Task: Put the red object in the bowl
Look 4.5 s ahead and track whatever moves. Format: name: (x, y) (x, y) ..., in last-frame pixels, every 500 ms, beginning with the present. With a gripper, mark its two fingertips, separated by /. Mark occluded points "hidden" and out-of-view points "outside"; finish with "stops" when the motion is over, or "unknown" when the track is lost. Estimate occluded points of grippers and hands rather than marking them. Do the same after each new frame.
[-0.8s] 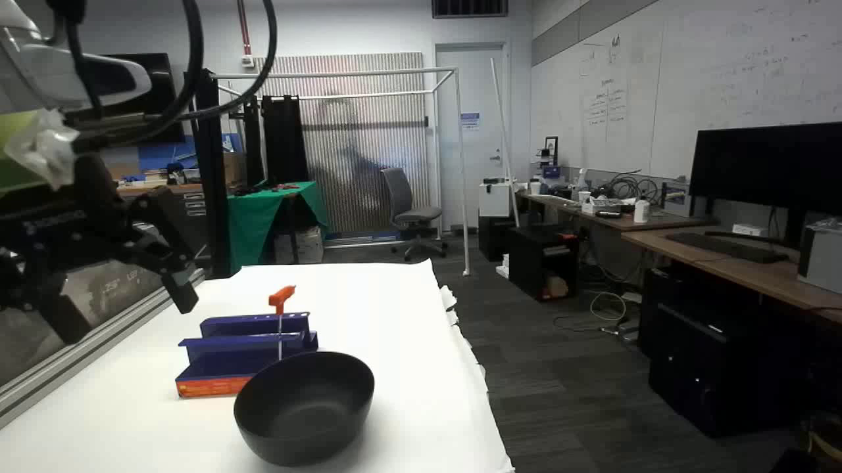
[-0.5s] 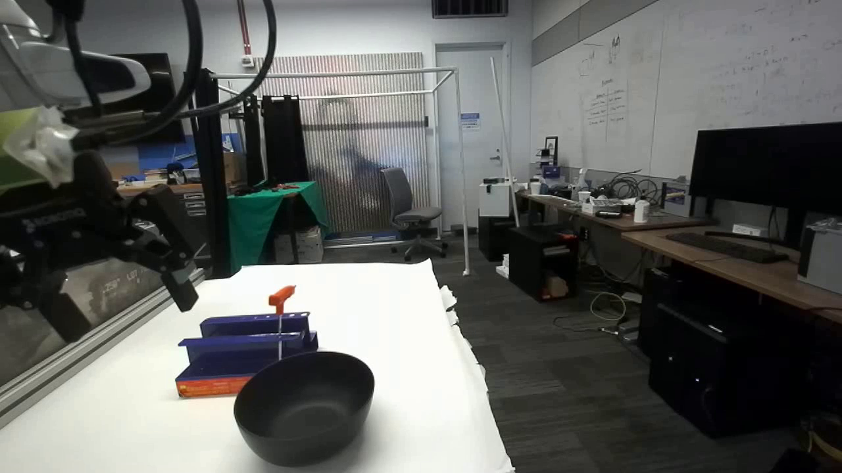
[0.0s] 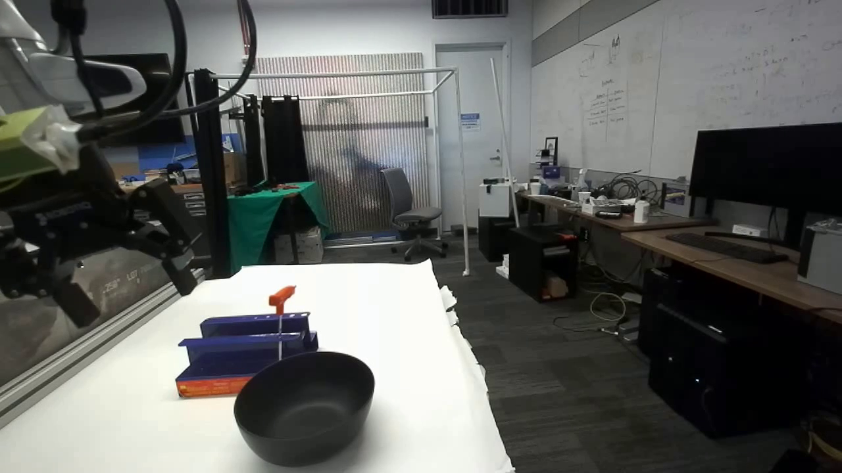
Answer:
red T-handle hex key: (280, 325) (280, 325) (280, 325) (280, 325) (278, 325) (269, 308) (276, 306) (284, 338) (297, 373) (307, 377)
gripper: (187, 289)/(95, 319) (229, 272)/(163, 297) (270, 275)/(216, 291) (294, 287)/(244, 299) (284, 306)/(260, 312) (271, 288)/(258, 291) (266, 231)/(251, 237) (279, 313)/(264, 320) (293, 349)/(279, 355) (300, 341)/(254, 355)

